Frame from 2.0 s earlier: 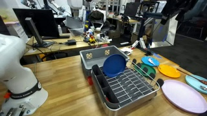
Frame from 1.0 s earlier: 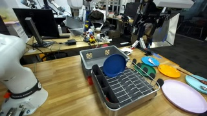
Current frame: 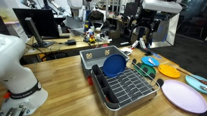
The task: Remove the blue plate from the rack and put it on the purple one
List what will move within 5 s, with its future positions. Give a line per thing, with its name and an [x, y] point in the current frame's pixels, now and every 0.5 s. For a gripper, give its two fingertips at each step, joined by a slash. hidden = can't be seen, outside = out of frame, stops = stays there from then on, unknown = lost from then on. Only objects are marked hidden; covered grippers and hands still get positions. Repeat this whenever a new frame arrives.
dark blue plate: [114, 65] [114, 65] [114, 65] [114, 65] [114, 65] [114, 65] [114, 65] [114, 66] [113, 63] [117, 54] [136, 47]
gripper: [145, 38]/[131, 36] [130, 45]/[117, 40] [127, 46]/[115, 40] [126, 48]/[115, 42] [120, 58]/[113, 51] [116, 58]/[110, 50] [114, 60]/[111, 55] [112, 60]/[111, 58] [110, 57]/[110, 56] [113, 48]/[112, 46] [130, 41]/[129, 39]

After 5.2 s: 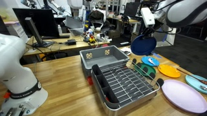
dark blue plate: [144, 45] [162, 43] [175, 48] [183, 58] [184, 69] [187, 76] [187, 77] [190, 81] [190, 88] [186, 92] [184, 94]
gripper: [140, 40]/[140, 38] [157, 35]/[156, 33] [166, 43]/[165, 42] [171, 57]/[169, 56] [173, 68]/[170, 67] [174, 75]/[172, 75] [174, 74]/[171, 74] [179, 78]/[177, 78] [180, 85]/[177, 86] [176, 88]/[173, 88] [178, 85]/[169, 86]

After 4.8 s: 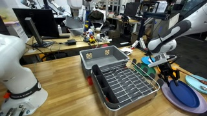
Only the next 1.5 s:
gripper: [177, 87]/[170, 87] [176, 81]/[164, 81] [176, 73]/[163, 71] [180, 73]/[166, 69]

